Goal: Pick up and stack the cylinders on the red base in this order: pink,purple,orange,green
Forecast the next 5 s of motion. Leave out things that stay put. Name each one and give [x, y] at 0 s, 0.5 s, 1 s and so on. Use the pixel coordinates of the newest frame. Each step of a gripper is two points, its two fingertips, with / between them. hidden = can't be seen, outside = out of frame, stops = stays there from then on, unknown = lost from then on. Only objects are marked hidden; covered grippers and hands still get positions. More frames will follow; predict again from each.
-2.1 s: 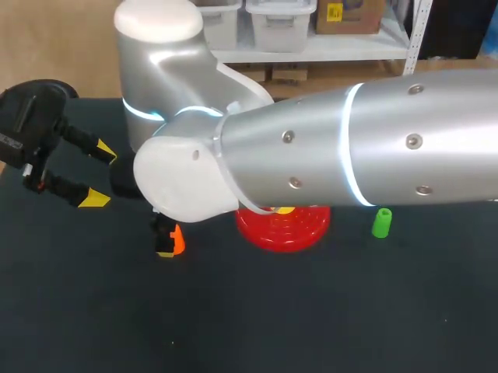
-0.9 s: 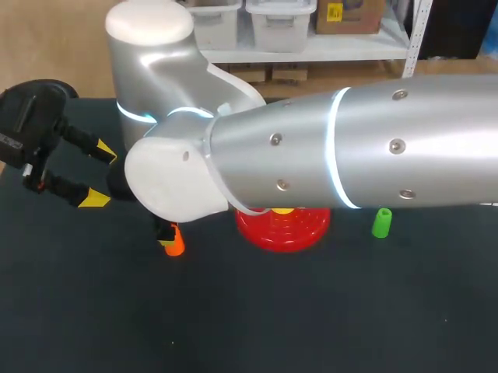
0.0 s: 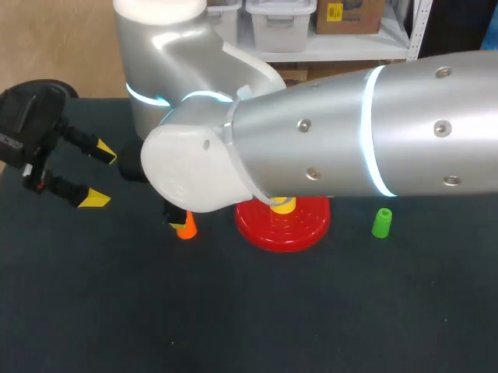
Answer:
orange cylinder: [184, 223] [189, 193] [206, 149] [242, 118] [270, 109] [282, 113] [288, 114] stops
robot's right gripper: [181, 225]/[185, 212] [186, 196]/[190, 182] [200, 149]/[205, 134] [237, 121]/[244, 108] [266, 104]/[274, 92] [278, 115]/[286, 103] [283, 117]/[291, 106] [283, 113]/[292, 101] [285, 116]/[293, 105] [265, 118]/[282, 95] [284, 135]/[318, 95]

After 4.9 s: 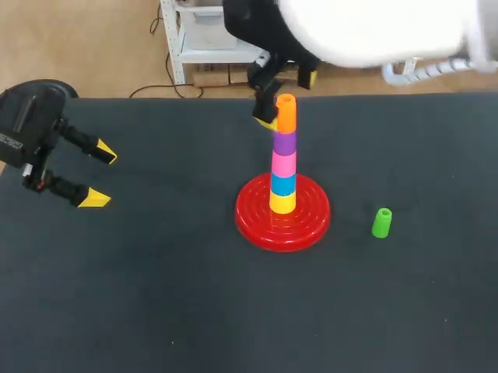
green cylinder: [382, 223] [382, 223] [382, 223] [382, 223] [382, 223] [382, 223] [382, 223] [382, 223] [381, 224] [378, 225] [363, 183]
robot's right gripper: [273, 126]/[305, 87] [322, 181]/[359, 141] [345, 212]/[381, 181] [358, 229]/[393, 206] [364, 225]/[399, 204] [367, 229]/[401, 209] [362, 229]/[397, 210] [364, 233]/[399, 213] [377, 231]/[391, 224] [379, 230]/[389, 225] [360, 194]/[370, 185]

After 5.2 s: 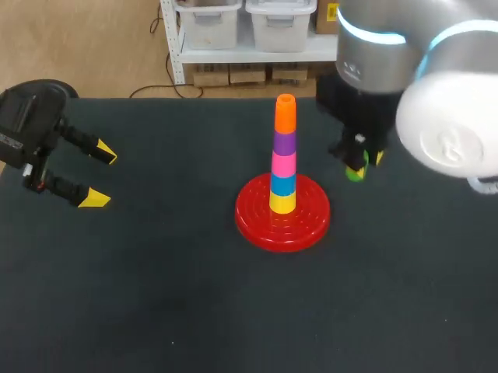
green cylinder: [357, 166] [339, 109] [310, 82] [289, 78] [287, 78] [287, 87] [289, 91] [289, 89] stops
robot's right gripper: [360, 171]/[371, 162] [339, 106]/[351, 94] [314, 86]/[324, 75] [289, 76]/[299, 67] [290, 81]/[300, 72] [290, 92]/[299, 83] [296, 96]/[305, 87] [295, 95]/[304, 85] [292, 90]/[301, 81] [293, 89]/[302, 80] [292, 94]/[300, 85]

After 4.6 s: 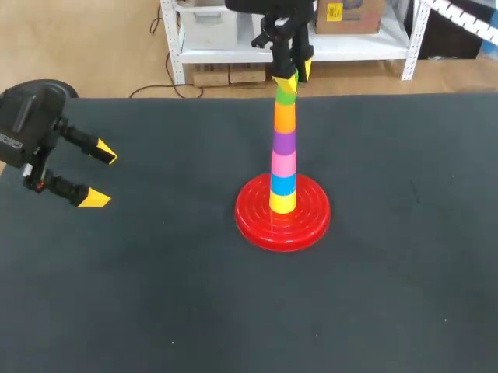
green cylinder: [287, 87] [285, 88] [287, 85] [289, 82] [289, 82] [289, 82] [294, 79] [291, 76] [288, 74] [287, 75] [283, 78]
robot's right gripper: [293, 91]/[301, 82] [292, 93]/[300, 84] [290, 84]/[299, 75] [296, 89]/[305, 80] [292, 83]/[301, 73] [292, 82]/[301, 73] [301, 80]/[309, 71] [298, 78]/[307, 70] [292, 73]/[301, 65] [293, 77]/[301, 69] [289, 81]/[298, 73]

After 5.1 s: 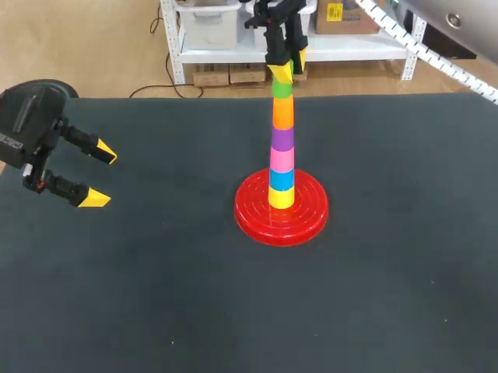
robot's right gripper: [288, 81]/[297, 73] [287, 82]/[295, 75] [288, 86]/[297, 78] [287, 85]/[296, 78] [287, 86]/[296, 78] [288, 87]/[297, 79] [288, 87]/[297, 79] [288, 91]/[297, 83] [289, 93]/[298, 85] [289, 91]/[298, 83] [285, 97]/[298, 85]

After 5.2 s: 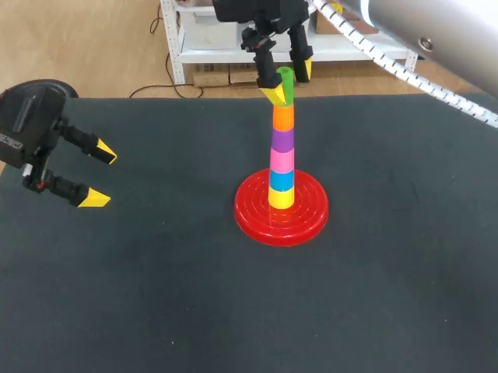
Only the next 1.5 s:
robot's right gripper: [282, 102]/[304, 82] [285, 94]/[316, 62] [313, 119]/[348, 83] [334, 136]/[371, 94]

